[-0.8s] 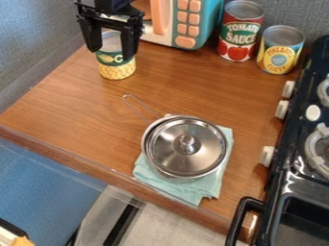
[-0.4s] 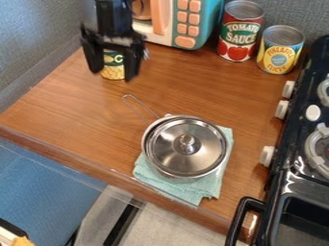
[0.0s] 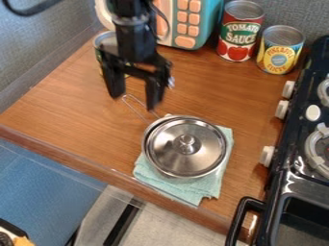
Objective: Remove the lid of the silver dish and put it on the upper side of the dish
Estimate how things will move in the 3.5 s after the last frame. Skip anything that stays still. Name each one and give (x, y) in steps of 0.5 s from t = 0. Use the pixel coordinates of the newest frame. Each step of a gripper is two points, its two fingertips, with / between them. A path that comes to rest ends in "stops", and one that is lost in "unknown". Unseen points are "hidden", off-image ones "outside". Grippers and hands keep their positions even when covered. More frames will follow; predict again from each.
silver lid with knob: (187, 146) (187, 146) (187, 146) (186, 136) (190, 112) (201, 88) (207, 102) (207, 100)
black robot gripper: (116, 97)/(152, 109) (147, 118)/(182, 134) (171, 136)/(198, 149) (178, 129)/(194, 135) (184, 104)/(198, 110) (194, 83)/(208, 87) (200, 95)/(214, 100) (198, 95)/(221, 102)

